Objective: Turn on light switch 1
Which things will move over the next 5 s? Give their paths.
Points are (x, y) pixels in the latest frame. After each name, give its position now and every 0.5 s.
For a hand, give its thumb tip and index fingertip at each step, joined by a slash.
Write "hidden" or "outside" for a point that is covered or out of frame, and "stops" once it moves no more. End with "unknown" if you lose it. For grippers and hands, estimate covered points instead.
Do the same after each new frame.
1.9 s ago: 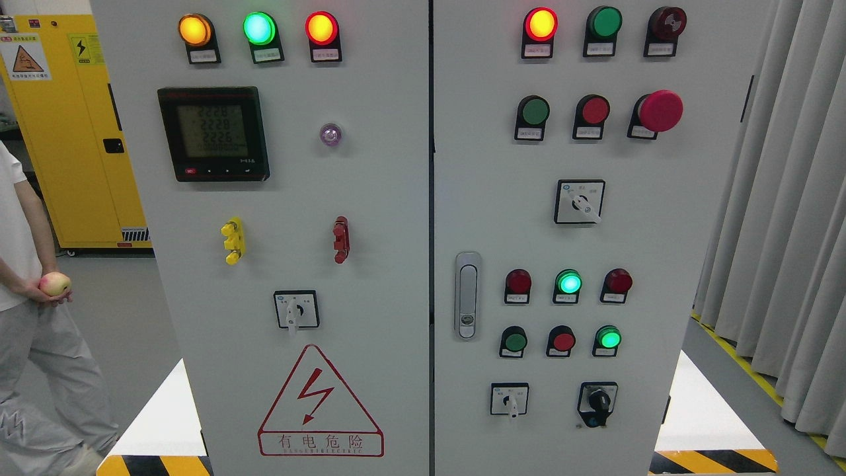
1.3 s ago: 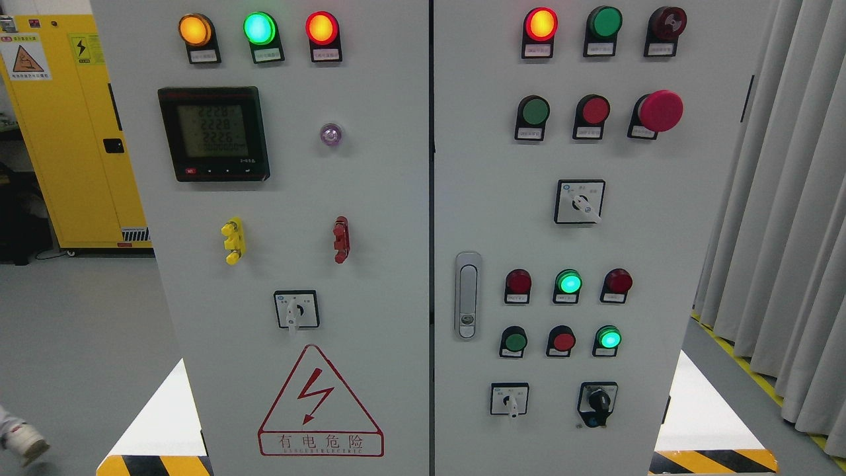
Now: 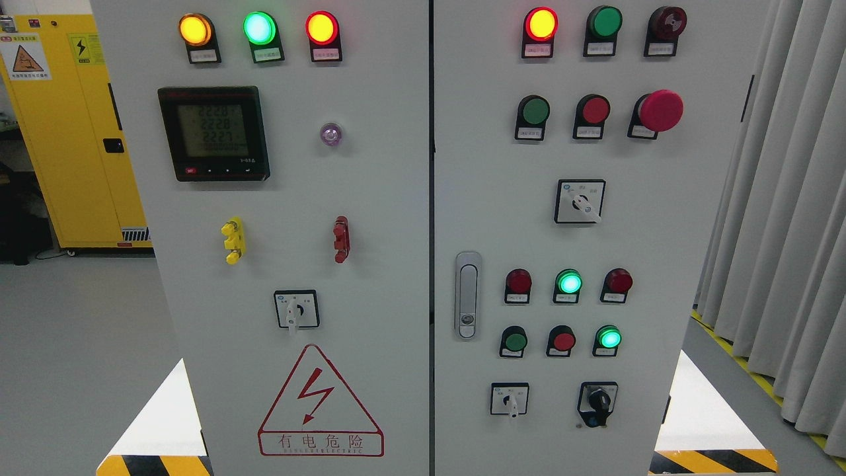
robot hand: outside outside outside outside (274, 442)/(262, 447) (277, 410)/(264, 417) (280, 378)/(267, 387) (280, 360)/(267, 369) (287, 346)/(274, 356) (292, 336)/(280, 346) (293, 329)/(280, 341)

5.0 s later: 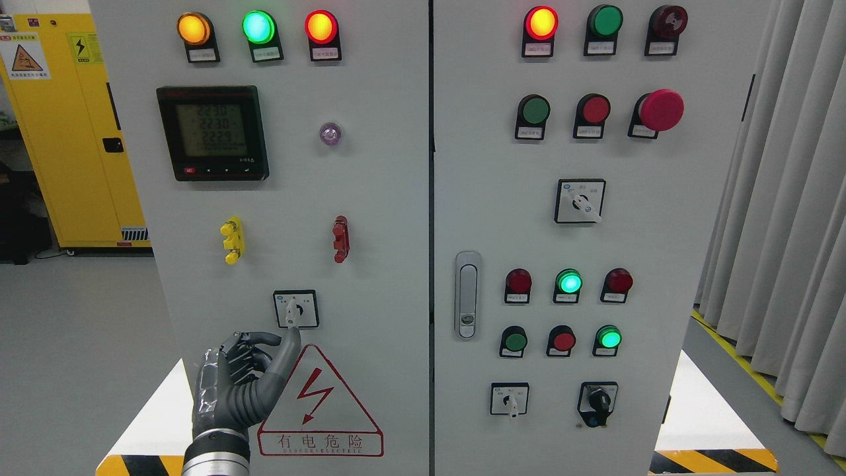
robot hand: (293, 329)/(280, 341) (295, 323)/(283, 335) (298, 318)/(285, 330) (301, 316)/(286, 328) (303, 314)/(287, 326) stops

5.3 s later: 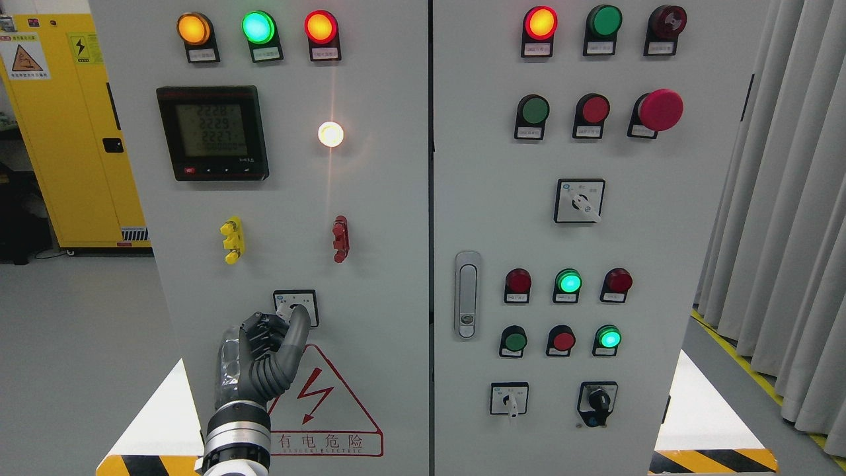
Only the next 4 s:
robot hand: (300, 308)/(287, 325) (303, 308)/(288, 325) (311, 307)/(291, 328) (295, 327)/(287, 348) (279, 346)/(284, 369) (253, 441)/(278, 456) outside outside outside

